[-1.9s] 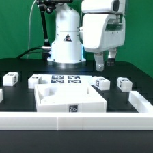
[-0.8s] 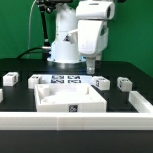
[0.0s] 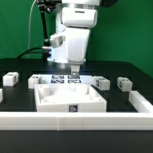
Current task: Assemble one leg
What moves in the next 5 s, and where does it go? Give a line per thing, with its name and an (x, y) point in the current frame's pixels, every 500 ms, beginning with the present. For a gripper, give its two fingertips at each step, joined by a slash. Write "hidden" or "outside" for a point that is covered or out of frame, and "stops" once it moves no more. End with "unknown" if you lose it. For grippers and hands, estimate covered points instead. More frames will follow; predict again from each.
white square tabletop: (68, 99) (68, 99) (68, 99) (68, 99) (68, 99) (68, 99) (84, 101) (100, 103) (106, 104) stops
gripper: (75, 77)/(75, 71) (74, 82)/(69, 74) (72, 84)/(67, 77) (67, 94)/(64, 86) (66, 92)/(64, 88) (65, 90)/(65, 90) (79, 92)/(79, 91) (101, 96)/(101, 95) (103, 96)/(102, 94) (104, 100)/(100, 91) (107, 92)/(103, 84)

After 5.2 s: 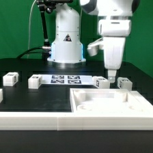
white table leg: (125, 84) (125, 84) (125, 84) (125, 84) (125, 84) (125, 84) (125, 84) (125, 84) (125, 84) (125, 77) (125, 68)
gripper: (112, 82)/(111, 76) (112, 80)/(114, 75) (115, 79)/(131, 76) (117, 79)/(137, 77) (120, 79)/(140, 77) (118, 78)/(138, 77) (118, 82)/(137, 81) (117, 86)/(136, 85) (119, 87)/(131, 86) (121, 87)/(129, 86) (121, 68)/(130, 68)

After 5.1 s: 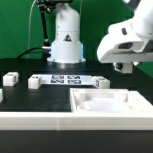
white table leg: (125, 67) (124, 68) (124, 69) (124, 70) (125, 73) (129, 78) (131, 81) (136, 87) (138, 91) (136, 90) (136, 90)
gripper: (121, 68)/(130, 68) (120, 71)/(130, 70) (122, 63)/(132, 62) (120, 65)/(131, 64) (117, 69)/(128, 69) (124, 71)/(137, 70) (126, 74)/(138, 73) (131, 80)/(143, 79) (133, 86)/(145, 85) (128, 87)/(144, 85) (123, 88)/(149, 85)

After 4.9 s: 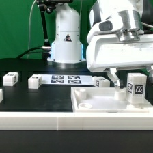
gripper: (123, 88)/(148, 85) (125, 81)/(151, 79) (121, 87)/(147, 83) (124, 85)/(150, 80) (129, 84)/(141, 82) (129, 84)/(142, 83) (133, 83)/(145, 85) (129, 84)/(147, 86) (124, 84)/outside (119, 87)/(147, 83) (124, 87)/(144, 83)

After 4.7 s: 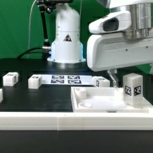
white table leg: (133, 90) (135, 90) (134, 91) (134, 92) (134, 92) (134, 92) (134, 92) (134, 92) (134, 92) (135, 93) (136, 93)
gripper: (121, 87)/(148, 82) (128, 86)/(140, 84) (127, 85)/(140, 85) (130, 86)/(141, 87) (126, 86)/(145, 87) (117, 86)/(147, 85) (120, 86)/(148, 84) (125, 87)/(142, 84) (127, 86)/(140, 85) (129, 86)/(142, 86) (129, 86)/(139, 87)

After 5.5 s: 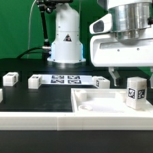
gripper: (122, 86)/(148, 87) (119, 89)/(150, 87) (124, 90)/(152, 87) (132, 89)/(145, 88) (131, 88)/(144, 90) (133, 88)/(142, 91) (127, 87)/(148, 91) (121, 89)/(152, 89) (128, 90)/outside (133, 90)/(146, 90) (132, 90)/(146, 91)

